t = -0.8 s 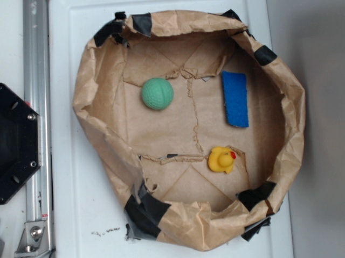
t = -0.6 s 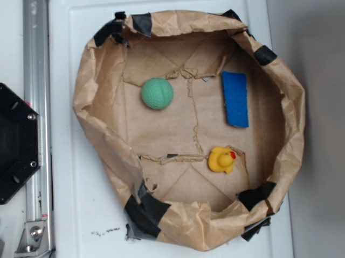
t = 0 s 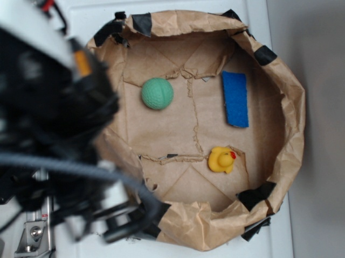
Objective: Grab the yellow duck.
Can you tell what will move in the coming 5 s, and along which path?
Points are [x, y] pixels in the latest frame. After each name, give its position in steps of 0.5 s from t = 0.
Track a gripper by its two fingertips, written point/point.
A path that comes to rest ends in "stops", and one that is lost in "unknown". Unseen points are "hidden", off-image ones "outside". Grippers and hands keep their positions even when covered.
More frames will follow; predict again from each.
yellow rubber duck: [222, 160] [222, 160] [222, 160] [224, 160] [225, 160] [222, 160] [220, 160] hidden hidden hidden [238, 160]
black robot gripper: [94, 92]/[99, 170] [172, 94]/[173, 152] [213, 105]/[214, 156] [233, 116]/[234, 165] [236, 118]/[237, 167] [239, 119]/[239, 166] [241, 121]/[241, 165] [234, 123]/[234, 165] [224, 121]/[224, 166] [225, 121]/[226, 169] [240, 131]/[241, 172]

